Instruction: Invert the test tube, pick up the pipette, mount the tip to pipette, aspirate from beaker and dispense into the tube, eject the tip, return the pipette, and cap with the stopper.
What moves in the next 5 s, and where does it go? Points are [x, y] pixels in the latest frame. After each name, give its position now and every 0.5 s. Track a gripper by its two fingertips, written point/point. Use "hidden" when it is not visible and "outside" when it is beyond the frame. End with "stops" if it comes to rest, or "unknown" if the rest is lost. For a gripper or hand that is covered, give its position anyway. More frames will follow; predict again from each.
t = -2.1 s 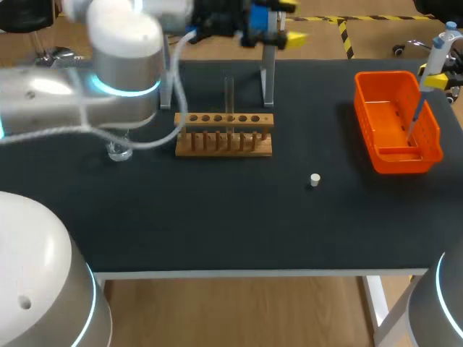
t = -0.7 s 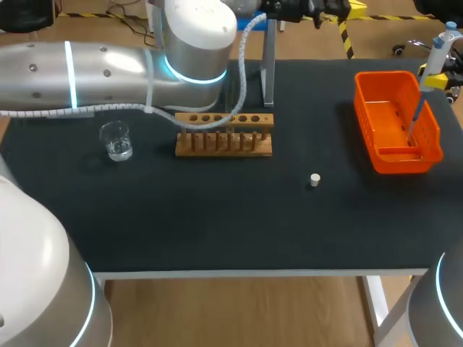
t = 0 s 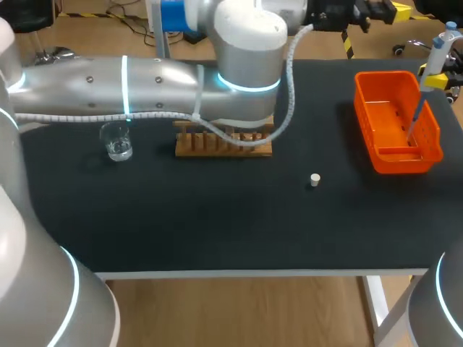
clear pipette tip: [411, 130] [411, 130] [411, 130] [411, 130] [411, 130] [411, 130] [411, 131] [411, 132] [410, 133] [400, 148] [391, 156]
robot's left gripper: [413, 10]/[413, 10] [418, 10]/[418, 10] [423, 15]/[423, 15] [439, 20]/[439, 20] [447, 27]/[447, 27] [445, 32]/[445, 32] [444, 35]/[444, 35] [445, 39]/[445, 39] [445, 42]/[445, 42] [444, 44]/[444, 44] [442, 38]/[442, 38]

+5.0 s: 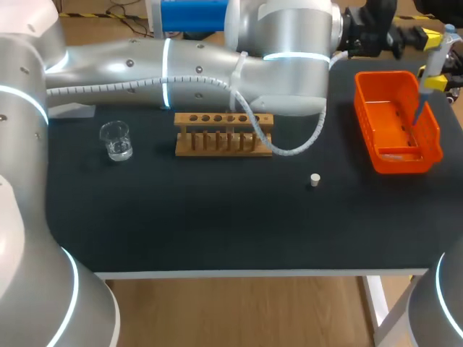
white and blue pipette: [435, 68] [435, 65] [435, 65] [435, 65] [435, 65] [435, 65] [435, 65] [435, 65] [435, 65] [435, 65] [410, 74]
robot's left gripper: [442, 38]/[442, 38] [446, 21]/[448, 23] [428, 16]/[442, 34] [386, 23]/[401, 46] [352, 31]/[366, 54] [340, 33]/[354, 57] [295, 45]/[308, 73] [245, 57]/[256, 85] [224, 62]/[233, 90] stops
robot's right gripper: [422, 81]/[417, 74] [423, 79]/[418, 72] [423, 79]/[418, 72] [423, 79]/[418, 72] [423, 79]/[418, 72] [423, 79]/[418, 72] [423, 79]/[418, 72] [423, 79]/[418, 72] [423, 79]/[418, 72] [423, 79]/[418, 72] [403, 88]/[397, 81]

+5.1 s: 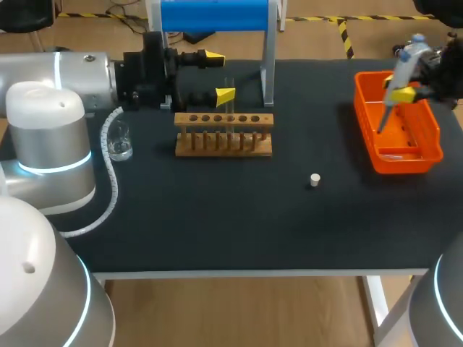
white and blue pipette: [402, 77] [361, 84] [357, 86] [310, 101] [270, 102] [258, 100] [251, 96] [244, 91] [238, 86] [234, 84] [234, 85]
robot's left gripper: [225, 61]/[235, 90] [225, 61]/[235, 90] [225, 61]/[235, 89] [225, 61]/[235, 89] [225, 61]/[235, 89] [231, 59]/[239, 89] [234, 61]/[243, 91] [234, 61]/[243, 91] [234, 61]/[243, 91] [235, 65]/[241, 87] [237, 71]/[239, 79]
robot's right gripper: [388, 94]/[382, 86] [342, 102]/[337, 93] [342, 103]/[338, 94] [295, 118]/[292, 109] [254, 120]/[253, 111] [241, 116]/[240, 108] [238, 112]/[237, 102] [229, 106]/[228, 97] [224, 99]/[223, 90] [220, 98]/[220, 89] [218, 98]/[219, 90]

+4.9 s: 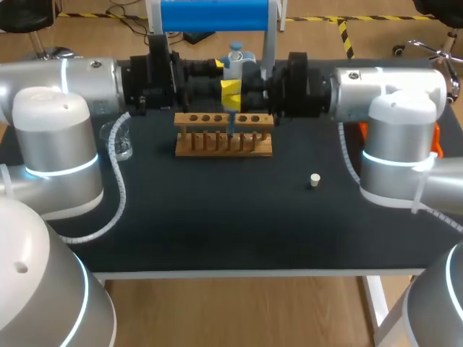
white and blue pipette: [234, 85] [234, 86] [234, 87] [234, 87] [234, 87] [234, 87] [234, 87] [197, 72] [164, 45] [166, 39] [167, 33]
robot's left gripper: [236, 69]/[240, 81] [237, 71]/[240, 79] [238, 72]/[240, 80] [238, 72]/[240, 80] [238, 72]/[240, 80] [238, 72]/[240, 80] [238, 72]/[240, 80] [199, 59]/[204, 65] [165, 31]/[171, 35] [177, 17]/[184, 21] [173, 19]/[180, 22]
robot's right gripper: [219, 98]/[219, 89] [219, 99]/[219, 87] [254, 102]/[256, 72] [293, 72]/[302, 47] [272, 46]/[284, 24] [261, 39]/[273, 18] stops

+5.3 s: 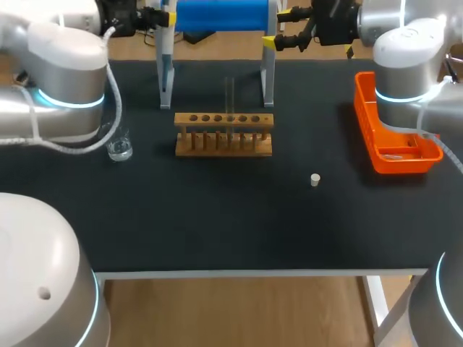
white and blue pipette: [168, 29] [171, 27] [173, 24] [176, 21] hidden hidden hidden hidden hidden [180, 26] [180, 26]
robot's left gripper: [167, 13]/[174, 15] [169, 14]/[177, 15] [170, 9]/[178, 11] [173, 6]/[182, 7] [175, 6]/[184, 7] [176, 7]/[185, 8] [177, 12]/[186, 12] [177, 11]/[186, 11] [177, 8]/[186, 9] [178, 11]/[187, 11] [178, 12]/[188, 13]

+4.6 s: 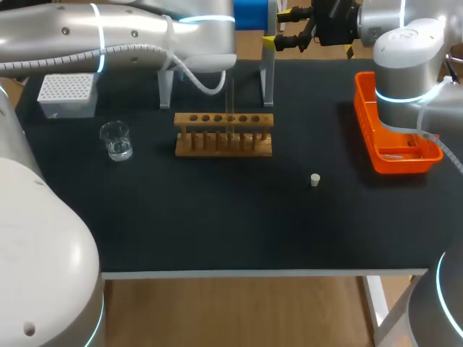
robot's left gripper: [178, 11]/[187, 12] [176, 12]/[192, 13] [171, 13]/[204, 15] outside/[211, 2] [174, 1]/[202, 13] [177, 2]/[196, 17] [193, 22]/[206, 45] [205, 38]/[212, 60] [208, 44]/[213, 65] [222, 62]/[226, 84] [223, 71]/[228, 93]

